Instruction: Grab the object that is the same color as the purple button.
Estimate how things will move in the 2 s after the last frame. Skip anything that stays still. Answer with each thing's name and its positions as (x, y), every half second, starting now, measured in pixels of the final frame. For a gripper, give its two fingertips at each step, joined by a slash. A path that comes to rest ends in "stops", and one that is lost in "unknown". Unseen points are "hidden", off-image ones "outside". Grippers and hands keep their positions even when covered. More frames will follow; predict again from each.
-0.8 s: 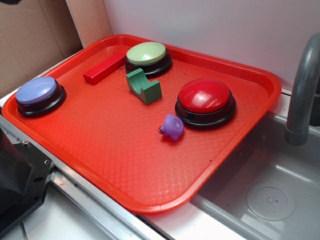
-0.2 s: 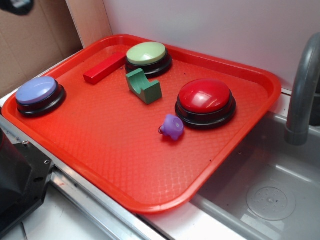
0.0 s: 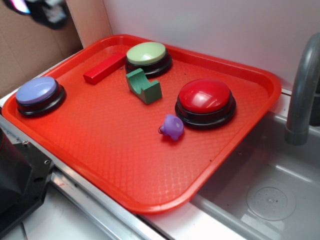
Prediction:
robot's right gripper: (35, 17)/(60, 26) (117, 64)/(150, 73) (147, 99)/(180, 109) (158, 124)/(191, 137) (163, 130)/(187, 141)

